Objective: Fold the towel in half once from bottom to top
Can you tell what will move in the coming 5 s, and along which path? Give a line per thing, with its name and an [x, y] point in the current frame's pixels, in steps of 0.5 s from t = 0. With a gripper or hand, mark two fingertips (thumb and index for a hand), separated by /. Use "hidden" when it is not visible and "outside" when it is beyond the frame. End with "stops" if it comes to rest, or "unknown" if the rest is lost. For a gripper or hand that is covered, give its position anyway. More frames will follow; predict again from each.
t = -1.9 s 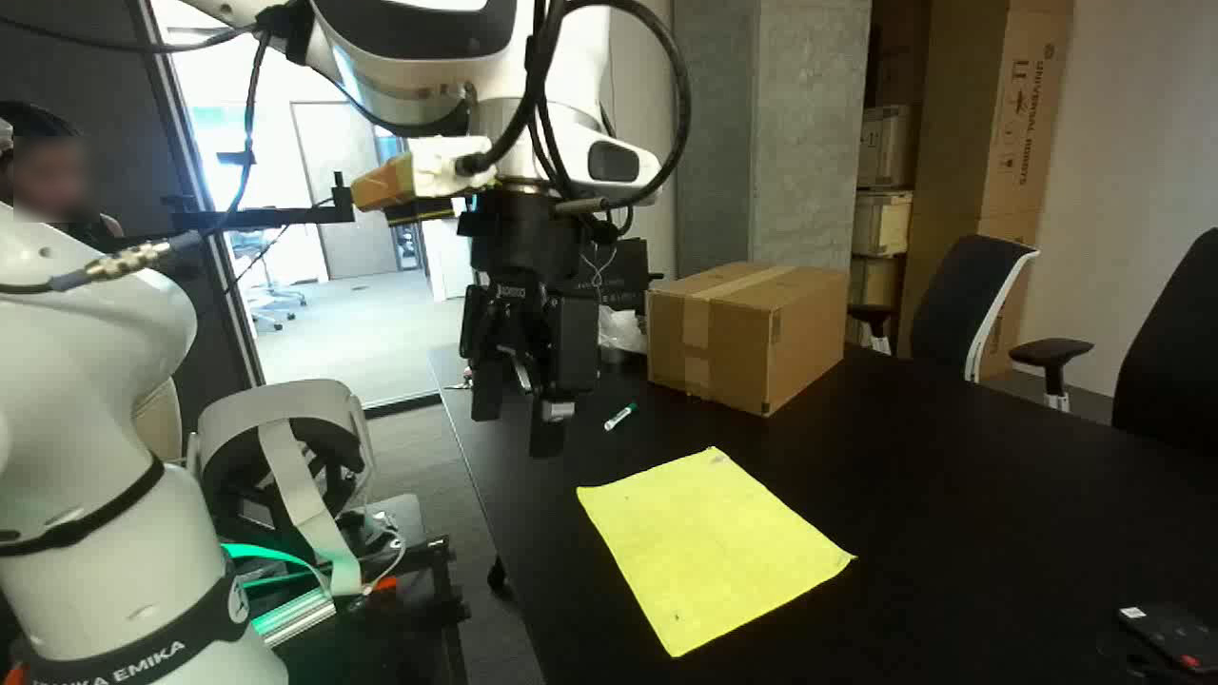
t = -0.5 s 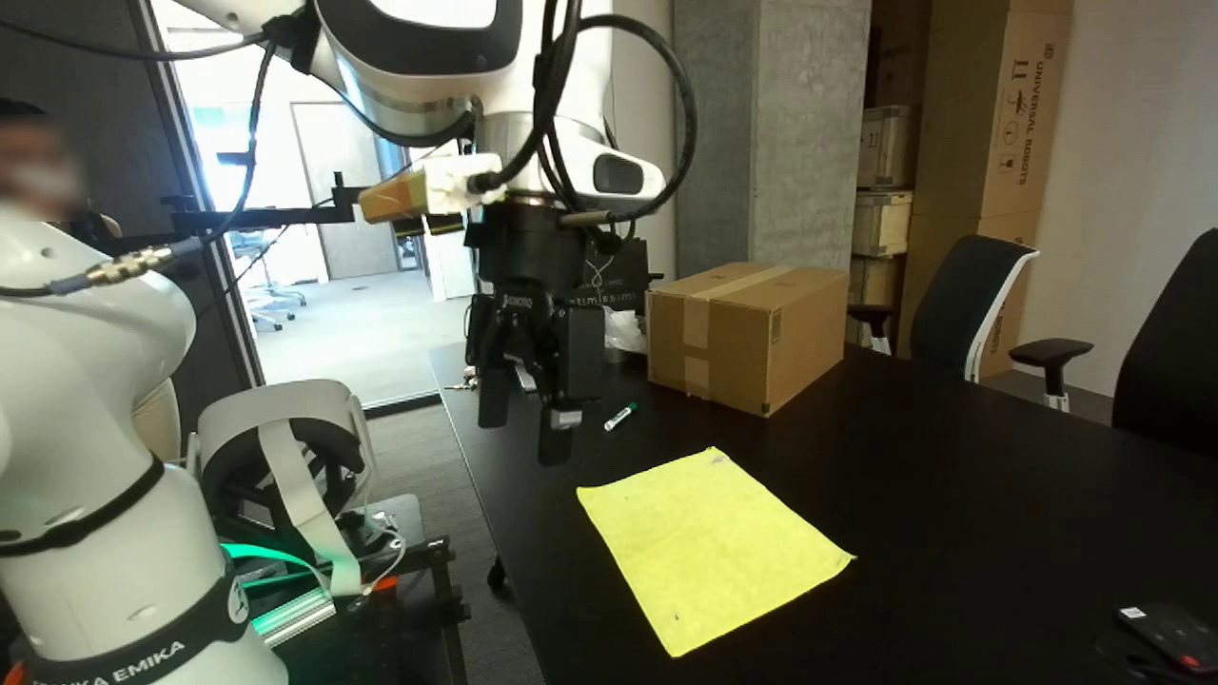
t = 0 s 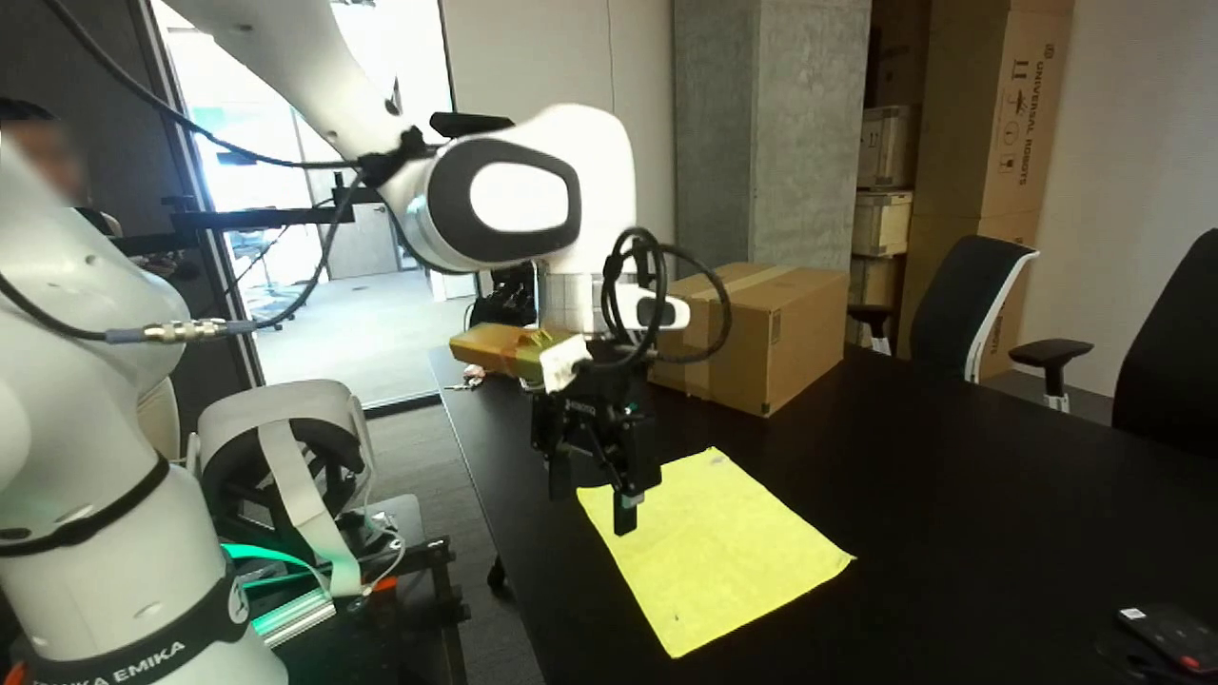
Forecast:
gripper: [627, 529]/[565, 499] [646, 572]/[600, 534] [648, 589]/[615, 548] [652, 611]/[621, 571] [666, 615]/[639, 572] [659, 633]/[633, 588] [669, 632]/[639, 588] [692, 637]/[659, 590] [692, 645]/[659, 596] [681, 634]/[660, 603] [668, 606]/[666, 603]

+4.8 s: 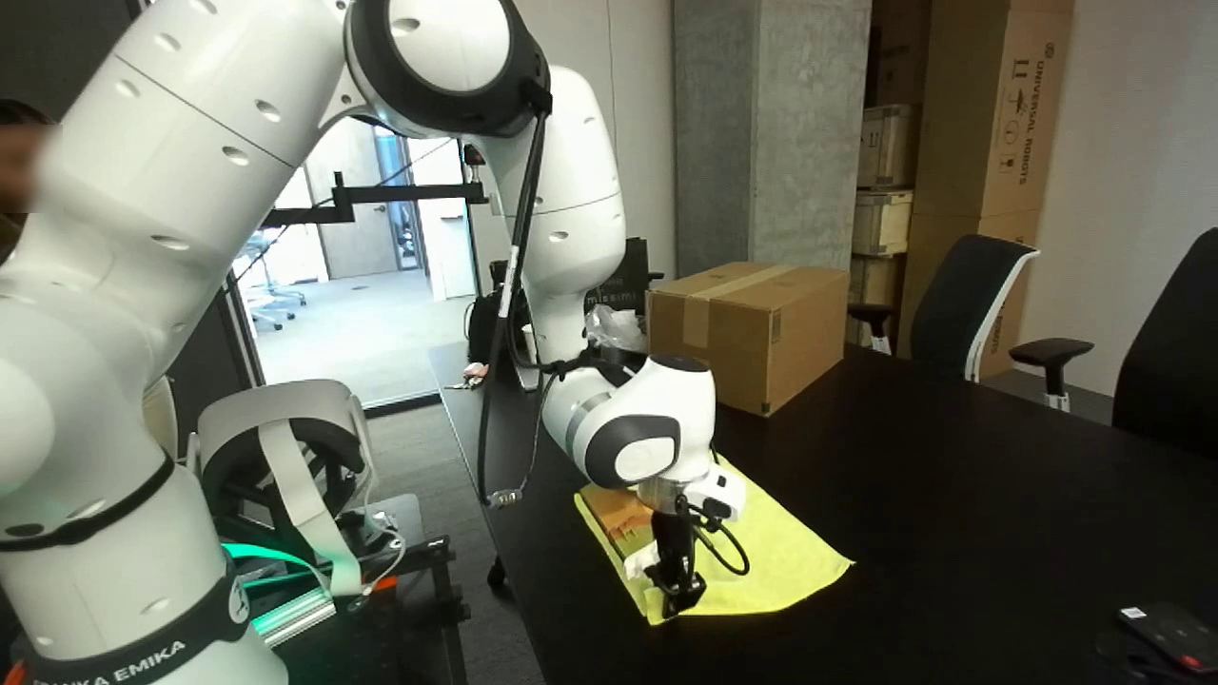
yellow towel: [710, 540] [719, 536] [728, 531] [736, 527] [744, 525] stops
gripper: [671, 617]/[661, 603] [675, 600]/[673, 597] [706, 568]/[705, 565] [759, 521]/[758, 520] [802, 520]/[797, 515] [798, 501]/[773, 478] [688, 534]/[654, 505] [648, 550]/[609, 526] [649, 524]/[609, 505] [660, 502]/[618, 485] [666, 520]/[624, 502]

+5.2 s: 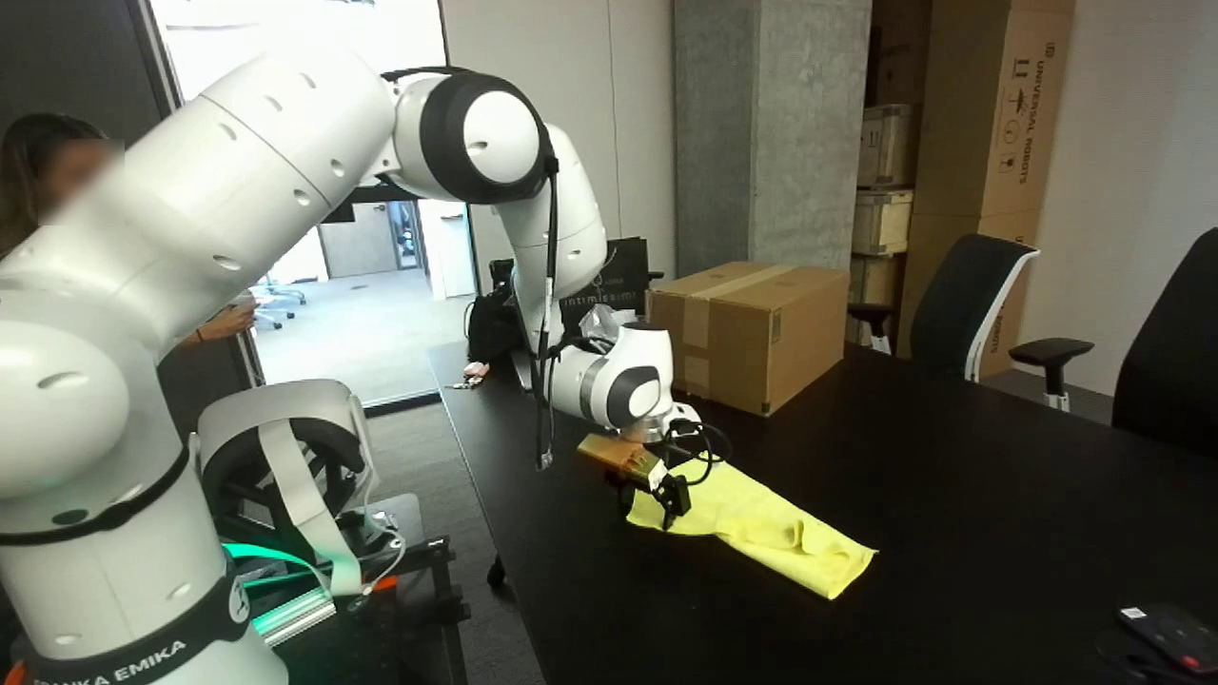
yellow towel: [750, 523] [748, 523] [748, 523] [749, 523] [750, 523] [750, 517] [744, 503] stops
human hand: [242, 295]/[257, 304] [237, 292]/[251, 300] [247, 284]/[260, 292] [262, 272]/[277, 281] [278, 261]/[293, 270] [300, 272]/[315, 281] [306, 267]/[320, 276] outside outside [19, 127]/[38, 139] outside
gripper: [668, 529]/[626, 511] [667, 527]/[633, 512] [658, 521]/[647, 516] [660, 505]/[658, 504] [678, 475]/[676, 474] [695, 447]/[693, 447] [697, 444]/[694, 444] [720, 411]/[704, 411] [755, 400]/[719, 402] [745, 443]/[701, 445] [690, 448]/[642, 443]

